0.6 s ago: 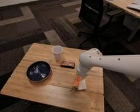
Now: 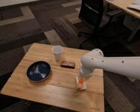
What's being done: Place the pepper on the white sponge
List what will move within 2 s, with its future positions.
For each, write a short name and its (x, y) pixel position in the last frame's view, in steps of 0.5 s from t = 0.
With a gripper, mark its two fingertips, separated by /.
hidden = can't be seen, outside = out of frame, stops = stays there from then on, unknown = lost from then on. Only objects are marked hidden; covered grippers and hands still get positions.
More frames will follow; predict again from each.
robot's right gripper: (81, 80)/(82, 80) (80, 80)/(81, 80) (80, 81)/(81, 81) (77, 80)/(83, 82) (73, 79)/(88, 83)

